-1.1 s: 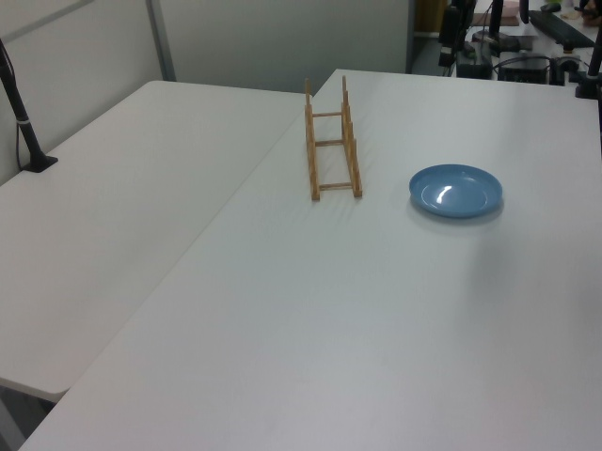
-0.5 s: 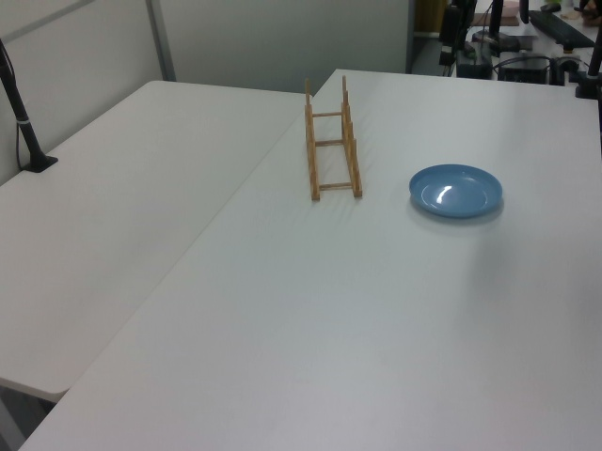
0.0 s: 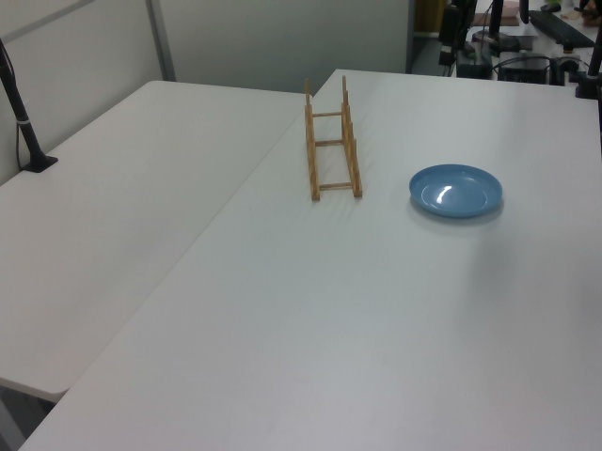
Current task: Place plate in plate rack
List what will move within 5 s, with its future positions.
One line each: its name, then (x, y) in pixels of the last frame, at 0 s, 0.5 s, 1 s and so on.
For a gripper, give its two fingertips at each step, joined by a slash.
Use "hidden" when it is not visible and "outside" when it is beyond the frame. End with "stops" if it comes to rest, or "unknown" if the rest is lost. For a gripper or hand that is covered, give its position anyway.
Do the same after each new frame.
blue plate: (456, 191) (456, 191) (456, 191) (456, 191) (456, 191) (456, 191) (449, 189) (442, 179) (424, 132) (398, 67) (373, 42)
gripper: (456, 49)/(444, 64) (459, 41)/(456, 58) (470, 57)/(468, 76) (470, 102)/(466, 121) (459, 138)/(456, 158) (457, 156)/(454, 172) (453, 166)/(452, 168) (447, 160)/(446, 161) (436, 101)/(435, 102) (415, 29)/(414, 30) (395, 9)/(394, 11)

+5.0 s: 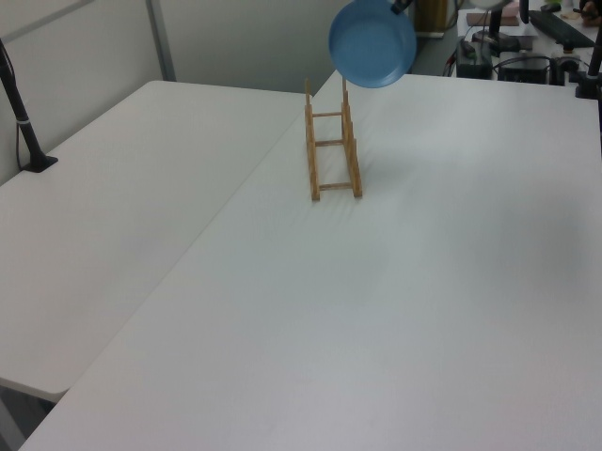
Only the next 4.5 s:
blue plate: (373, 42) (351, 52) (336, 63) (331, 81) (331, 92) (330, 112) stops
gripper: (395, 9)/(394, 11) (376, 17)/(374, 19) (363, 29)/(362, 31) (357, 45)/(356, 47) (356, 54)/(354, 56) (361, 47)/(348, 65) (363, 29)/(334, 50) (383, 37)/(346, 38) (434, 64)/(390, 62) (458, 63)/(419, 70)

